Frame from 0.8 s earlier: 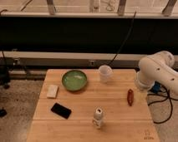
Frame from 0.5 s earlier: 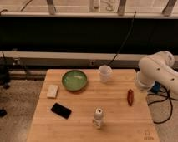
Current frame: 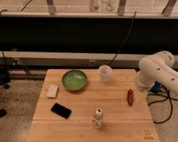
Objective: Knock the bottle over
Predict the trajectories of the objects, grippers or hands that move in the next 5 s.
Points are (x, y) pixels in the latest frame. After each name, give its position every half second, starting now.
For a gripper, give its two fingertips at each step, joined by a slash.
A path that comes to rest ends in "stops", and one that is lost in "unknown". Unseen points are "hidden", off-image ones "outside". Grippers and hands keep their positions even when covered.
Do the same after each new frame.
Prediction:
robot's right gripper: (138, 103)/(133, 83) (138, 103)/(133, 83) (136, 104)/(131, 84) (135, 106)/(130, 86) (134, 108)/(128, 87) (132, 109)/(127, 89) (130, 111)/(125, 90) (128, 112)/(123, 92) (126, 114)/(120, 93) (125, 115)/(118, 95) (122, 117)/(116, 97)

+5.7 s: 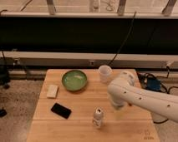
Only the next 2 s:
small white bottle: (98, 119) (98, 119) (97, 119) (95, 119) (94, 119)
robot's right gripper: (117, 119)/(110, 98) (112, 120)/(105, 100) (107, 121)/(99, 101) (101, 122)/(93, 102) (97, 123)/(90, 103)

